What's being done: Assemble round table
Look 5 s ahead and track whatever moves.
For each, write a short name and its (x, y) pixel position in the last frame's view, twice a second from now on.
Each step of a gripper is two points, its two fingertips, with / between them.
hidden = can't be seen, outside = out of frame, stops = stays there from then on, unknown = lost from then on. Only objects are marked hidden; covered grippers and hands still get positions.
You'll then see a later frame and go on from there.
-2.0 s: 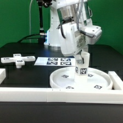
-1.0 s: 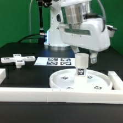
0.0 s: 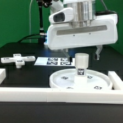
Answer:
gripper: (73, 61)/(94, 59) (75, 62)/(92, 58) (76, 63)/(89, 58) (82, 65)/(85, 60) (87, 65)/(83, 60) (88, 66)/(78, 60) (84, 65)/(78, 62) (83, 65)/(78, 62) (79, 65)/(80, 62) (78, 65)/(84, 62) (75, 64)/(85, 62)

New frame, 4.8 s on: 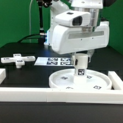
white round tabletop: (80, 82) (80, 82) (81, 82) (81, 82) (81, 82) (81, 82) (81, 81) (81, 81) (80, 80) (78, 79) (78, 79)
white cylindrical table leg: (81, 66) (81, 66) (81, 66) (81, 67) (81, 67) (81, 67) (82, 66) (82, 66) (80, 65) (79, 65) (79, 65)
gripper: (76, 64)/(86, 62) (75, 64)/(87, 63) (75, 63)/(88, 63) (76, 63)/(88, 64) (77, 62)/(87, 65) (81, 62)/(85, 65) (83, 62)/(83, 65) (85, 62)/(81, 65) (88, 59)/(83, 65) (86, 52)/(88, 57) (87, 52)/(92, 57)

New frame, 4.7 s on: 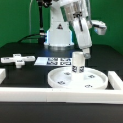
gripper: (86, 52)/(88, 57) (85, 51)/(93, 56) (83, 52)/(95, 55) (71, 53)/(89, 53) (67, 54)/(85, 52) (47, 57)/(63, 52) (43, 57)/(57, 52) (26, 54)/(39, 52) (24, 55)/(37, 52) (15, 55)/(28, 52) (15, 56)/(27, 53)

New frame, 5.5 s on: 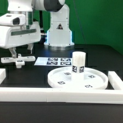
white cross-shaped table base: (18, 60) (18, 60) (18, 60) (18, 60) (18, 60) (19, 60) (26, 58) (50, 48) (56, 46) (63, 43) (71, 38)
gripper: (16, 58)/(27, 54) (17, 58)/(27, 54) (13, 59)/(24, 55) (13, 60)/(24, 56) (12, 62)/(23, 58) (14, 62)/(22, 59) (21, 60)/(29, 57) (46, 48)/(56, 46) (51, 47)/(61, 45) (63, 36)/(73, 34) (65, 35)/(75, 33)

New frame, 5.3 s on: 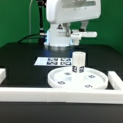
white cross-shaped table base: (76, 36) (78, 37) (79, 40) (79, 42) (79, 44) (80, 46) (79, 48) (78, 49) (78, 51) stops
gripper: (71, 36)/(81, 34) (72, 37)/(81, 35) (74, 40)/(83, 38) (73, 45)/(83, 42) (74, 45)/(83, 43) (75, 46)/(84, 43) (74, 48)/(84, 46) (73, 52)/(82, 49) (73, 52)/(82, 49) (73, 52)/(82, 49) (72, 51)/(84, 50)

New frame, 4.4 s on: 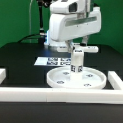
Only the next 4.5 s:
white round tabletop: (76, 79) (76, 79) (78, 79) (79, 79) (81, 80) stops
white cylindrical table leg: (77, 64) (77, 64) (78, 64) (80, 64) (81, 65) stops
white cross-shaped table base: (78, 51) (78, 51) (79, 51) (80, 51) (81, 51) (82, 51) (82, 52) stops
gripper: (73, 52)/(82, 49) (72, 52)/(83, 49) (72, 51)/(86, 50) (74, 51)/(87, 51) (77, 50)/(86, 51) (79, 50)/(84, 52) (81, 50)/(83, 52) (80, 41)/(86, 44) (81, 36)/(88, 38) (79, 38)/(97, 38)

